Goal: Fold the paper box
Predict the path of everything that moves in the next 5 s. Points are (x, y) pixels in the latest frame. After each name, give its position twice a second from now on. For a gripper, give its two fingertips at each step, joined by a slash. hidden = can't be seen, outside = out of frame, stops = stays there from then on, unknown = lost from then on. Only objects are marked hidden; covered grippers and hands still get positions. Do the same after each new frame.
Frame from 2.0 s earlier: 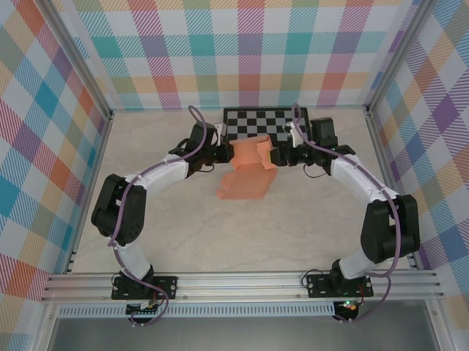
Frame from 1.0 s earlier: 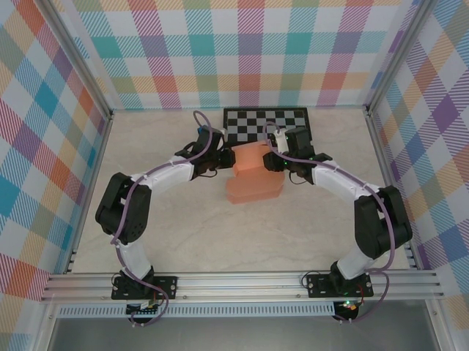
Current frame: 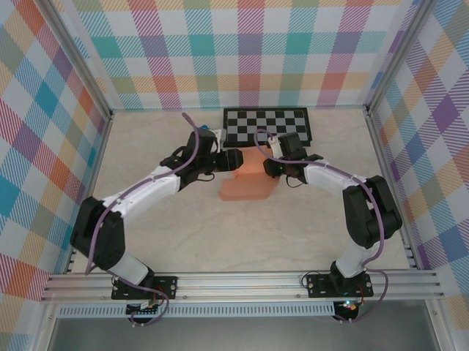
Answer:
salmon paper box: (250, 174) (252, 181) (250, 192) (251, 200) (251, 202) (251, 202) (251, 202) (256, 203) (263, 204) (268, 205) (270, 206)
robot's left gripper: (226, 158)/(240, 157) (213, 151)/(225, 149) (223, 176)/(234, 174) (228, 184)/(239, 182) (230, 182)/(241, 180) (230, 158)/(241, 163) (249, 185)/(256, 199) (262, 206)/(266, 221) (259, 217)/(259, 221) (254, 223)/(254, 225) (255, 222)/(255, 223)
robot's right gripper: (267, 165)/(272, 164) (256, 164)/(259, 161) (257, 188)/(262, 183) (258, 186)/(266, 180) (261, 177)/(270, 173) (272, 168)/(282, 167) (283, 163)/(298, 168) (292, 159)/(305, 168) (289, 162)/(302, 170) (295, 188)/(307, 195) (299, 195)/(309, 200)

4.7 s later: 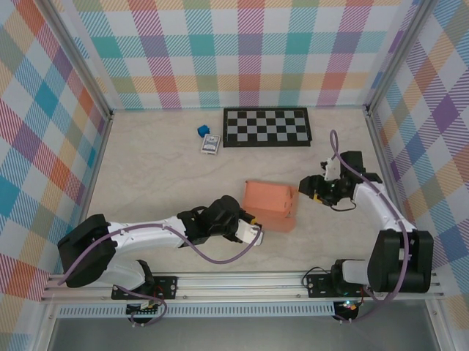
salmon paper box: (270, 206) (271, 206) (271, 205) (271, 203) (270, 202) (276, 197) (279, 199) (277, 211) (261, 218) (250, 218) (244, 220)
robot's left gripper: (255, 222)/(255, 223) (255, 223)/(255, 224) (257, 223)/(256, 223) (257, 221)/(257, 222) (258, 219)/(258, 219) (260, 204)/(260, 218) (232, 162)/(243, 185) (228, 154)/(245, 164) (222, 173)/(238, 180) (215, 178)/(232, 183) (219, 182)/(235, 185)
robot's right gripper: (298, 190)/(309, 196) (297, 197)/(305, 201) (287, 195)/(293, 198) (282, 195)/(290, 196) (283, 199)/(289, 199) (283, 186)/(285, 186) (274, 171)/(275, 170) (255, 183)/(255, 182) (245, 188)/(245, 187) (238, 185)/(239, 184) (238, 191)/(239, 190)

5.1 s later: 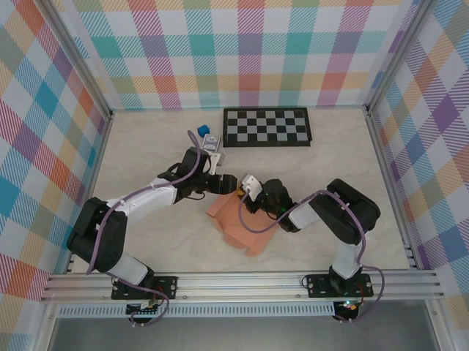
salmon paper box: (244, 221) (243, 221) (240, 220) (240, 219) (240, 221) (241, 220) (240, 216) (242, 214) (244, 211) stops
robot's left gripper: (220, 181)/(235, 183) (224, 179)/(238, 181) (231, 180)/(240, 181) (232, 178)/(240, 180) (226, 181)/(238, 184) (230, 183)/(240, 185) (232, 180)/(241, 182) (234, 178)/(243, 180) stops
robot's right gripper: (238, 191)/(239, 190) (237, 190)/(237, 189) (237, 188)/(238, 187) (237, 188)/(238, 187) (236, 189)/(237, 188) (236, 189)/(238, 187) (238, 185)/(240, 183) (240, 184)/(243, 182) (244, 192)/(249, 187) (247, 191)/(251, 186) (243, 188)/(248, 183)

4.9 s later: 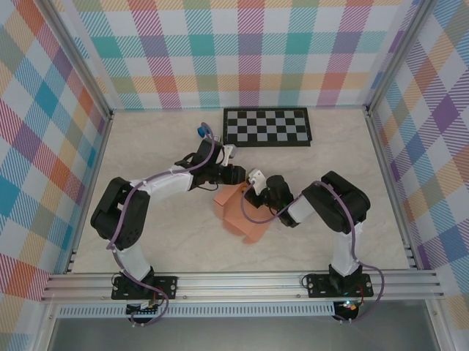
robot's left gripper: (236, 177)/(245, 178) (236, 174)/(244, 174) (237, 174)/(245, 174) (230, 175)/(243, 175) (229, 164)/(244, 166) (233, 171)/(250, 179) (238, 174)/(247, 179) (238, 175)/(247, 178) (244, 162)/(249, 168) (246, 169)/(248, 178) (249, 172)/(250, 181)
robot's right gripper: (243, 188)/(248, 184) (246, 182)/(246, 182) (244, 186)/(249, 182) (258, 179)/(271, 171) (286, 166)/(310, 167) (290, 171)/(313, 174) (289, 171)/(313, 174) (279, 174)/(300, 176) (277, 181)/(286, 164) (264, 185)/(262, 164) (260, 193)/(258, 175)

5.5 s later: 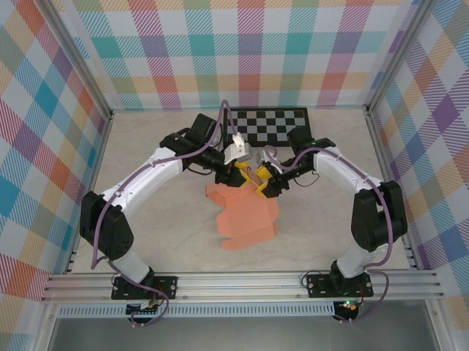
salmon paper box: (244, 208) (243, 208) (249, 205) (265, 196) (271, 183) (270, 181) (266, 179) (272, 182) (286, 185) stops
robot's left gripper: (250, 172)/(250, 181) (250, 171)/(251, 180) (251, 167)/(253, 175) (252, 159)/(258, 161) (244, 165)/(251, 162) (240, 170)/(247, 166) (235, 174)/(248, 165) (208, 167)/(222, 156) (219, 151)/(236, 147) (211, 154)/(229, 149) (199, 159)/(218, 153)
robot's right gripper: (256, 193)/(254, 181) (256, 189)/(255, 180) (269, 178)/(271, 163) (298, 148)/(323, 148) (292, 178)/(311, 185) (291, 181)/(299, 184) (285, 172)/(288, 172) (287, 163)/(288, 162) (316, 147)/(330, 149) (271, 166)/(282, 169) (261, 175)/(267, 175)

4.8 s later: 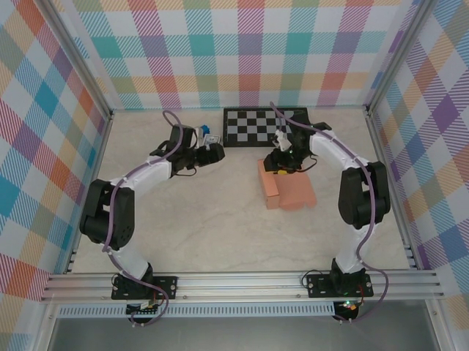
salmon paper box: (286, 185) (279, 186) (270, 191) (260, 195) (260, 195) (260, 195) (258, 196) (256, 197) stops
robot's left gripper: (202, 159)/(221, 153) (190, 161)/(208, 153) (183, 165)/(199, 156) (210, 167)/(223, 163) (217, 168)/(230, 158) (231, 179)/(243, 163) (238, 181)/(248, 165) (230, 173)/(243, 159) (209, 182)/(223, 184) (223, 182)/(233, 191) (230, 179)/(234, 183)
robot's right gripper: (265, 171)/(273, 173) (256, 181)/(260, 180) (247, 211)/(251, 205) (262, 196)/(274, 185) (302, 159)/(312, 171) (288, 166)/(292, 183) (276, 168)/(282, 185) (285, 158)/(294, 172) (290, 196)/(306, 195) (278, 191)/(289, 185) (275, 190)/(279, 187)

